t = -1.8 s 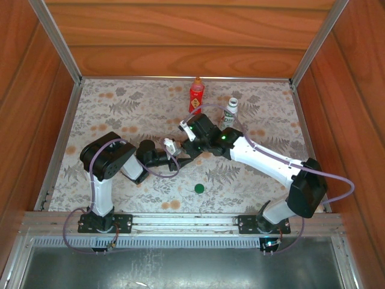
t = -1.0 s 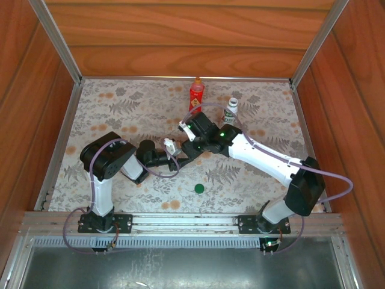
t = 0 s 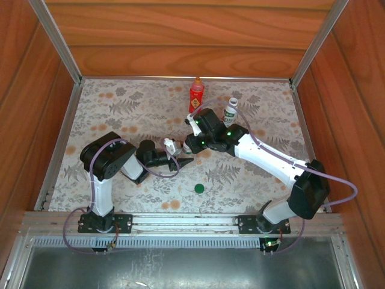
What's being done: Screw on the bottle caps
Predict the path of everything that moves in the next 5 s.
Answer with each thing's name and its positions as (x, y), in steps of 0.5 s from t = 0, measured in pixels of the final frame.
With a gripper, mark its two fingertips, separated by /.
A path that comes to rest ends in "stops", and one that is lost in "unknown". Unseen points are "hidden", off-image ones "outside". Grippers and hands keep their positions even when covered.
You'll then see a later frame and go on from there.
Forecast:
robot's right gripper: (187, 143)/(192, 140) (186, 141)/(191, 139) (185, 141)/(190, 139) (186, 147)/(197, 141) (186, 147)/(196, 141) (186, 148)/(194, 143) (186, 148)/(193, 144) (184, 150)/(189, 144) (186, 153)/(191, 147) stops

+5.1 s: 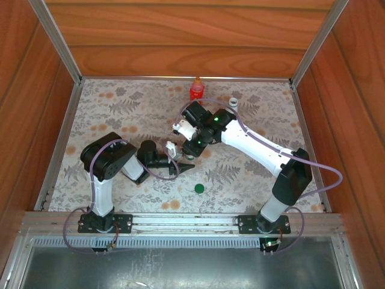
robot's right gripper: (187, 152)/(192, 146) (187, 152)/(192, 146) (188, 152)/(193, 145) (188, 152)/(194, 145) (187, 151)/(194, 144) (187, 152)/(194, 144) (185, 150)/(193, 141) (189, 144)/(192, 141) (189, 148)/(190, 148) stops

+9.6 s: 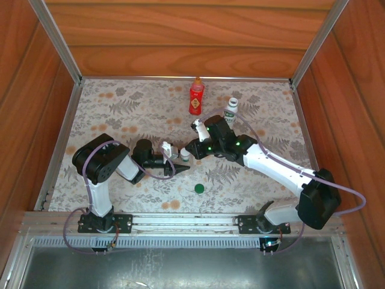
robot's right gripper: (187, 152)/(190, 151) (187, 150)/(193, 147) (182, 150)/(192, 143) (178, 150)/(187, 143) (178, 149)/(184, 144) (179, 154)/(182, 148) (180, 156)/(181, 149) (178, 150)/(182, 139) (180, 147)/(191, 139) (176, 150)/(187, 142) (176, 151)/(187, 144)

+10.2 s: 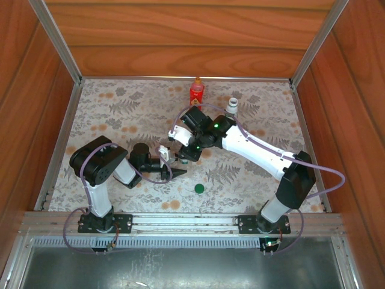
robot's right gripper: (181, 158)/(184, 150) (179, 157)/(184, 150) (180, 156)/(184, 149) (179, 155)/(185, 148) (181, 159)/(189, 148) (183, 153)/(189, 147) (185, 151)/(188, 148) (186, 153)/(189, 150) (185, 153)/(192, 148) (185, 150)/(189, 148) (187, 162)/(190, 160)

